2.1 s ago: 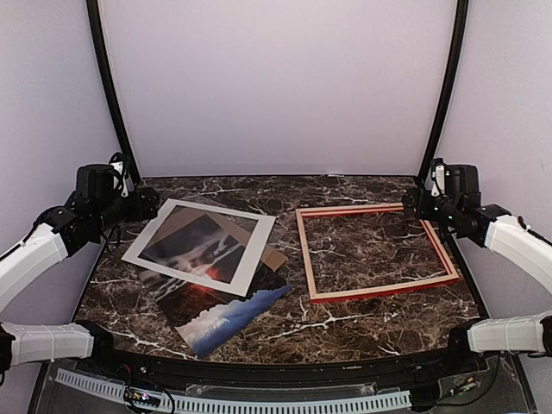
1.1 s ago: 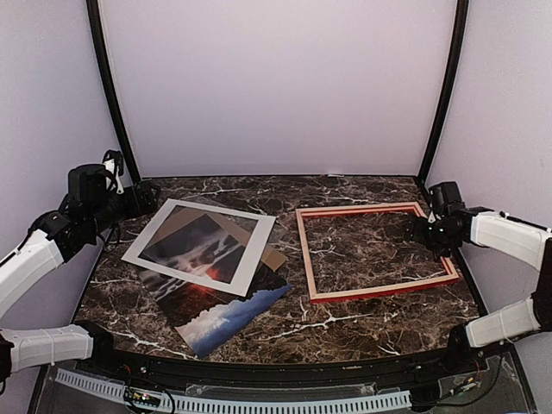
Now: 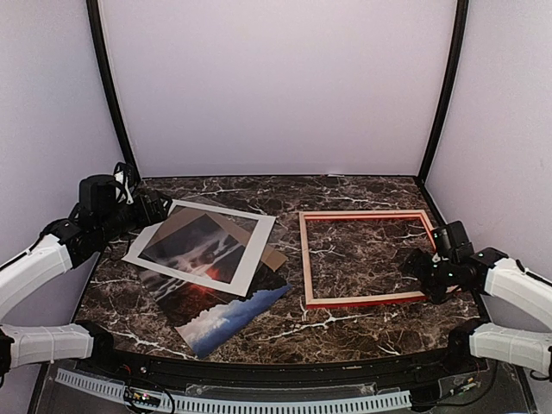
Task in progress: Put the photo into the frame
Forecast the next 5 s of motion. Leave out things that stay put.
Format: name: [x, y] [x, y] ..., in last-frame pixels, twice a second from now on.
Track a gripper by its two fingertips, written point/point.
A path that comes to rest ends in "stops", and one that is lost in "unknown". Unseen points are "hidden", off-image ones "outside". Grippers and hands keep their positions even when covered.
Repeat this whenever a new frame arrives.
red wooden picture frame: [372, 252] [372, 252] [367, 244] [370, 237] [371, 236] [372, 236] [374, 239] [375, 244] [360, 247] [346, 249] [339, 250]
robot's left gripper: [143, 208]/[170, 200] [142, 209]/[169, 200] [141, 208]/[168, 199] [141, 208]/[169, 200] [146, 212]/[173, 204] [146, 211]/[173, 203] [148, 210]/[174, 201] [149, 213]/[176, 204] [153, 216]/[180, 209] [157, 226]/[185, 219] [154, 243]/[182, 235]
robot's right gripper: [401, 267]/[422, 288] [396, 286]/[417, 305] [395, 279]/[412, 289] [415, 262]/[426, 266] [423, 253]/[435, 254] [415, 253]/[439, 262] [416, 263]/[432, 270] [431, 260]/[437, 262] [422, 248]/[427, 249] [391, 228]/[396, 228] [373, 224]/[389, 219]

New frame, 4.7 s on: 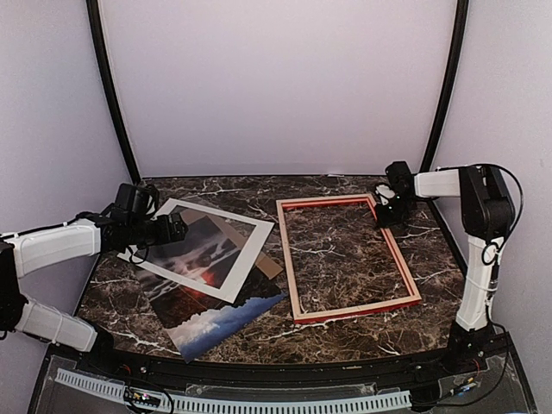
red wooden picture frame: [339, 250] [339, 250] [339, 250] [339, 250] [346, 246] [353, 242] stops
robot's left gripper: [158, 234]/[186, 228] [142, 255]/[169, 243] [142, 262]/[166, 248] [144, 262]/[167, 248] [140, 261]/[165, 247] [139, 261]/[163, 247] [145, 280]/[164, 267] [153, 277]/[169, 264] [157, 274]/[172, 263] stops
robot's right gripper: [378, 225]/[384, 224] [352, 206]/[376, 199] [260, 222]/[280, 213] [250, 237]/[270, 230] [256, 234]/[277, 228] [263, 237]/[284, 231] [263, 238]/[278, 236] [268, 240]/[275, 241] [269, 245]/[274, 247] stops

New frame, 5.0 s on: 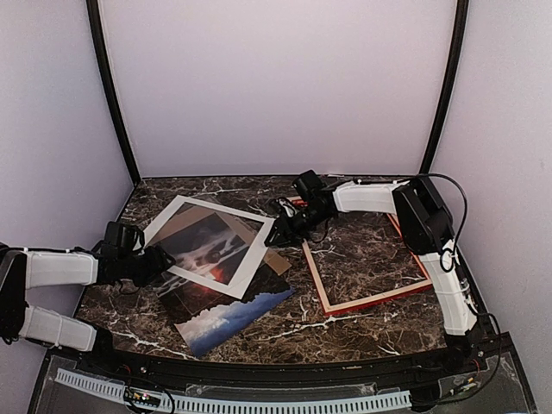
clear acrylic sheet: [210, 249] [210, 249] [210, 249] [210, 249] [210, 249] [210, 249] [211, 249] [210, 247] [214, 234] [220, 224] [225, 223]
robot's left gripper: [160, 272]/[175, 261] [161, 271]/[175, 261] [161, 270]/[174, 260] [162, 270]/[174, 260] [146, 273]/[165, 262] [147, 273]/[166, 262] [152, 271]/[169, 262] [152, 271]/[170, 261] [151, 255]/[171, 243] [172, 250]/[188, 237] [184, 255]/[197, 240]
robot's right gripper: [266, 244]/[273, 246] [264, 244]/[270, 245] [264, 245]/[269, 248] [262, 248]/[267, 252] [261, 248]/[266, 251] [261, 250]/[266, 254] [257, 253]/[262, 257] [252, 255]/[252, 255] [253, 219]/[253, 219] [269, 216]/[269, 216] [276, 211]/[276, 211]

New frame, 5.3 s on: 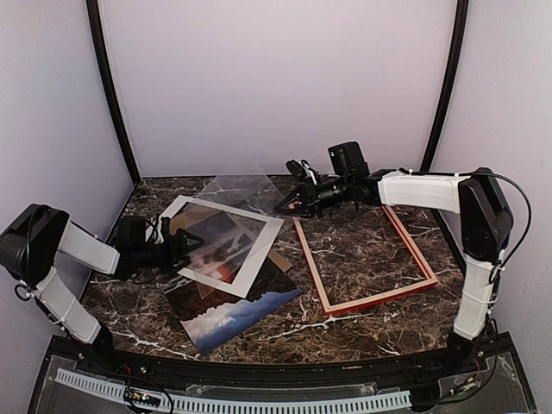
red wooden picture frame: [354, 241] [354, 241] [354, 241] [354, 241] [354, 241] [354, 241] [354, 241] [349, 248] [342, 258] [340, 263] [340, 263]
clear acrylic sheet: [227, 223] [231, 223] [237, 219] [238, 215] [233, 210] [227, 205] [219, 190] [212, 180] [207, 176] [219, 176] [270, 196]
sunset and clouds photo: [215, 273] [215, 273] [215, 273] [215, 273] [215, 273] [215, 273] [215, 273] [211, 274] [205, 275] stops
robot's left gripper: [192, 259]/[204, 242] [200, 252]/[208, 236] [201, 244]/[206, 230] [196, 222]/[199, 214] [199, 216]/[200, 214] [198, 207]/[198, 207] [184, 181]/[184, 181] [177, 170]/[177, 170] [171, 165]/[171, 165] [183, 168]/[183, 168] [242, 183]/[242, 183]
robot's right gripper: [276, 210]/[276, 210] [281, 212]/[281, 212] [290, 214]/[290, 214] [298, 226]/[298, 226] [300, 235]/[300, 235] [299, 241]/[305, 245] [315, 260]/[330, 262] [307, 293]/[324, 292] [281, 320]/[297, 316] [304, 288]/[322, 286] [383, 243]/[403, 247]

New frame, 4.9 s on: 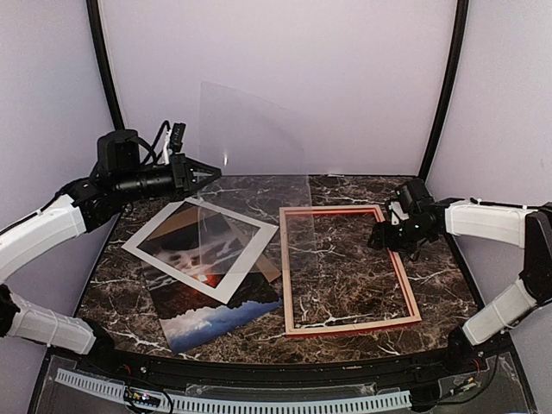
clear acrylic sheet: [256, 185] [301, 215] [318, 209] [341, 219] [352, 245] [343, 262] [338, 263] [336, 263] stops
robot's left gripper: [221, 173]/[221, 173] [276, 198]/[276, 198] [288, 194]/[288, 194] [317, 199]/[317, 199] [323, 233]/[323, 233] [311, 250]/[311, 250] [306, 254]/[306, 254] [303, 258]/[303, 258] stops
robot's right gripper: [367, 245]/[387, 248] [388, 261]/[407, 265] [382, 268]/[397, 274] [415, 241]/[432, 251] [430, 220]/[446, 232] [399, 230]/[418, 239] [379, 241]/[401, 248] [372, 246]/[394, 251] [370, 247]/[393, 251] [373, 235]/[397, 239] [375, 230]/[399, 235]

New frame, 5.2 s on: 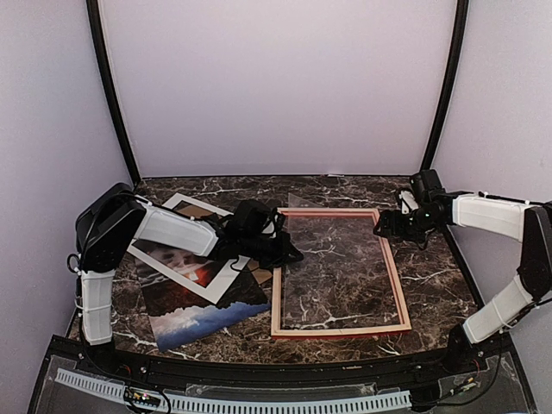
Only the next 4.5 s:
robot's left gripper: [303, 258]/[303, 258] [303, 258]/[303, 258] [303, 258]/[303, 258] [300, 261]/[300, 261] [300, 261]/[300, 261] [300, 264]/[303, 263] [298, 267]/[305, 264] [298, 270]/[305, 266] [294, 271]/[306, 266] [286, 266]/[299, 262]
robot's right gripper: [375, 231]/[400, 236] [374, 233]/[399, 237] [374, 233]/[399, 237] [374, 233]/[399, 238] [373, 234]/[398, 239] [372, 237]/[397, 242] [348, 245]/[372, 247] [327, 259]/[350, 259] stops

